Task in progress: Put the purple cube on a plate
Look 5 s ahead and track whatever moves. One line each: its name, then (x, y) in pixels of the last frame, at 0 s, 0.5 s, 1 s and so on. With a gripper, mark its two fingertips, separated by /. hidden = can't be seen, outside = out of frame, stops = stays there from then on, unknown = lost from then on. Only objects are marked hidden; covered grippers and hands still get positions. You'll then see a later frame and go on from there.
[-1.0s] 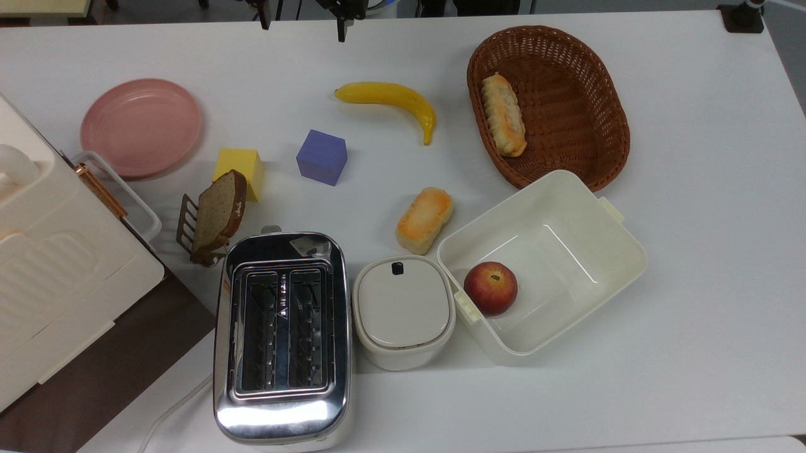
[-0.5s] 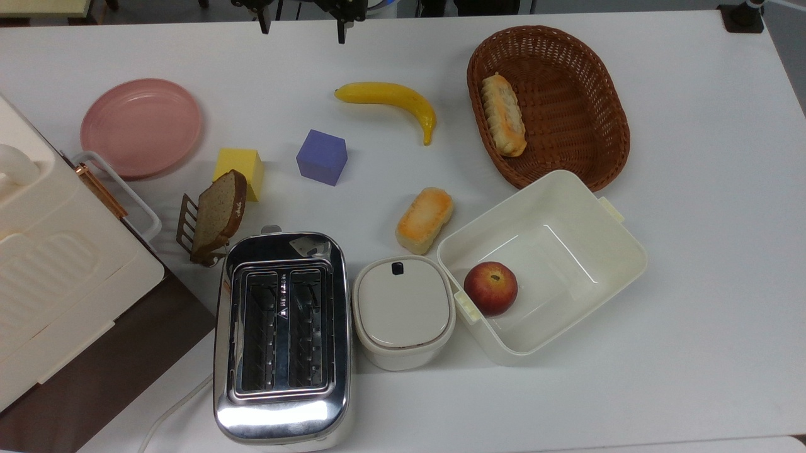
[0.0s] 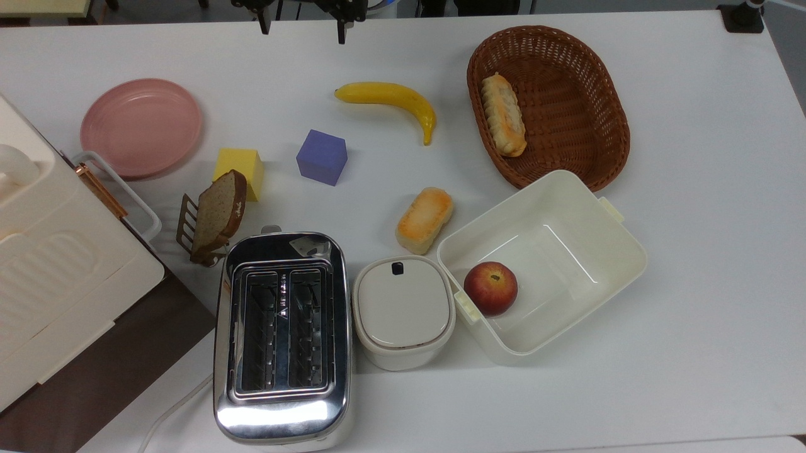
purple cube: (322, 157) (322, 157) (322, 157) (322, 157) (322, 157) (322, 157) (316, 156) (310, 155) (278, 141) (202, 99) (145, 85)
gripper: (268, 29)/(338, 38) (282, 46)/(348, 55) (276, 70)/(332, 86) (277, 112)/(331, 127) (282, 128)/(335, 142) (288, 141)/(339, 155) (294, 148)/(332, 157) (298, 151)/(327, 158) (266, 138)/(296, 146) (179, 85)/(208, 98) (126, 69)/(150, 84)

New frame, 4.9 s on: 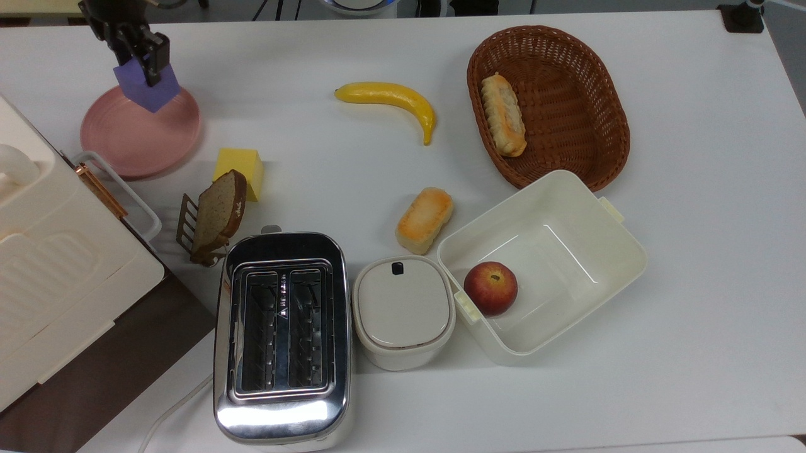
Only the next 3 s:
purple cube: (147, 82) (131, 105) (131, 110) (127, 124) stops
gripper: (128, 67)/(153, 82) (113, 90)/(135, 106) (112, 96)/(135, 113) (103, 87)/(143, 115) (130, 96)/(176, 122) (247, 55)/(313, 75) (311, 50)/(380, 65)

